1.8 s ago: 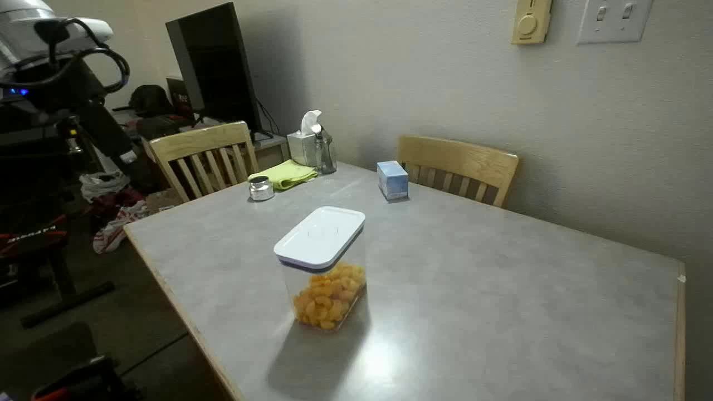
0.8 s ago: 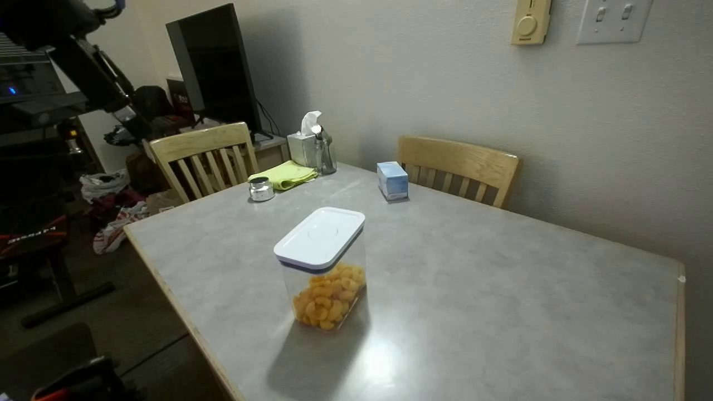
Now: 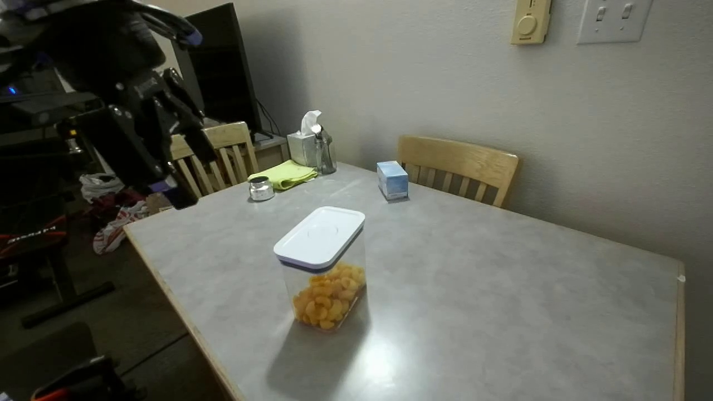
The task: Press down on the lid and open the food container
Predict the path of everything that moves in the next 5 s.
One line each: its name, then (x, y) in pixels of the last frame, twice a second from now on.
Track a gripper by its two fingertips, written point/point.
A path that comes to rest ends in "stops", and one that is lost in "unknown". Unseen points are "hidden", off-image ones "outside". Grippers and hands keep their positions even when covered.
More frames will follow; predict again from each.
gripper: (190, 199)/(209, 160) (201, 206)/(219, 165) (210, 200)/(223, 160) (286, 150)/(265, 122) (323, 145)/(279, 124) (323, 188)/(272, 168) (329, 195)/(277, 175) (338, 202)/(300, 191) (322, 201)/(311, 199) (316, 204)/(315, 204) (310, 227)/(309, 227)

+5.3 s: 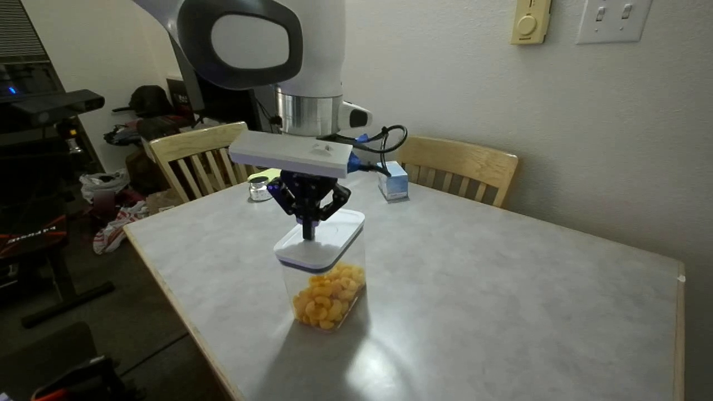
white push-button lid: (320, 239) (322, 238) (322, 237) (322, 237) (322, 237) (322, 237) (325, 237) (332, 235) stops
clear food container with yellow snacks: (324, 273) (325, 273) (326, 272) (326, 272) (326, 272) (326, 272) (329, 272) (336, 271) stops
gripper: (310, 237)/(310, 237) (312, 236)/(311, 236) (322, 229)/(321, 229) (326, 229)/(325, 229) (327, 230)/(326, 230) (327, 231)/(327, 231) (328, 231)/(328, 231) (337, 230)/(337, 230) (342, 200)/(342, 200) (357, 195)/(333, 197) (367, 196)/(319, 199)

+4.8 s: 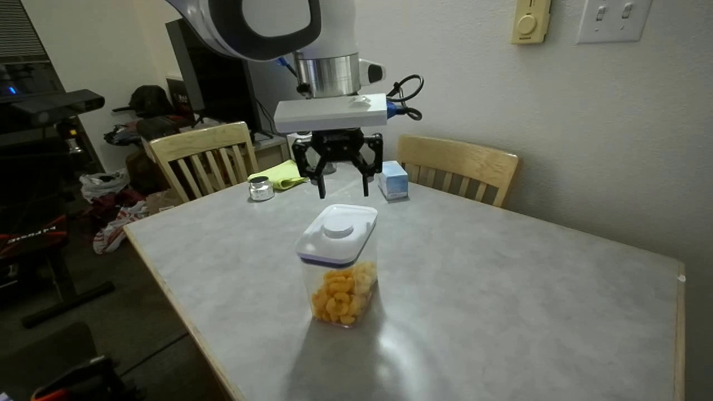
white push-button lid: (336, 234) (336, 234) (332, 234) (327, 235) (325, 235) (324, 234) (325, 234) (330, 234) (332, 234) (334, 232) (344, 202)
gripper: (365, 194)/(326, 197) (362, 211)/(312, 212) (352, 225)/(306, 223) (343, 227)/(317, 226) (344, 225)/(318, 224) (356, 221)/(307, 217) (353, 228)/(305, 224) (350, 231)/(314, 229) (348, 229)/(320, 228) (348, 229)/(321, 228) (361, 201)/(333, 202)

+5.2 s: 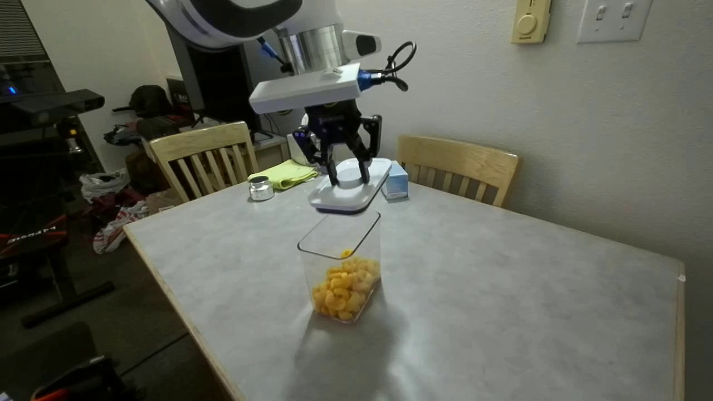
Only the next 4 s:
white push-button lid: (350, 185) (335, 173) (312, 182) (313, 218) (313, 244) stops
gripper: (365, 179)/(338, 182) (350, 165)/(324, 168) (323, 177)/(300, 178) (321, 215)/(303, 214) (320, 242)/(304, 239) (320, 238)/(301, 233) (329, 205)/(301, 202) (321, 167)/(292, 168) (318, 156)/(288, 158)

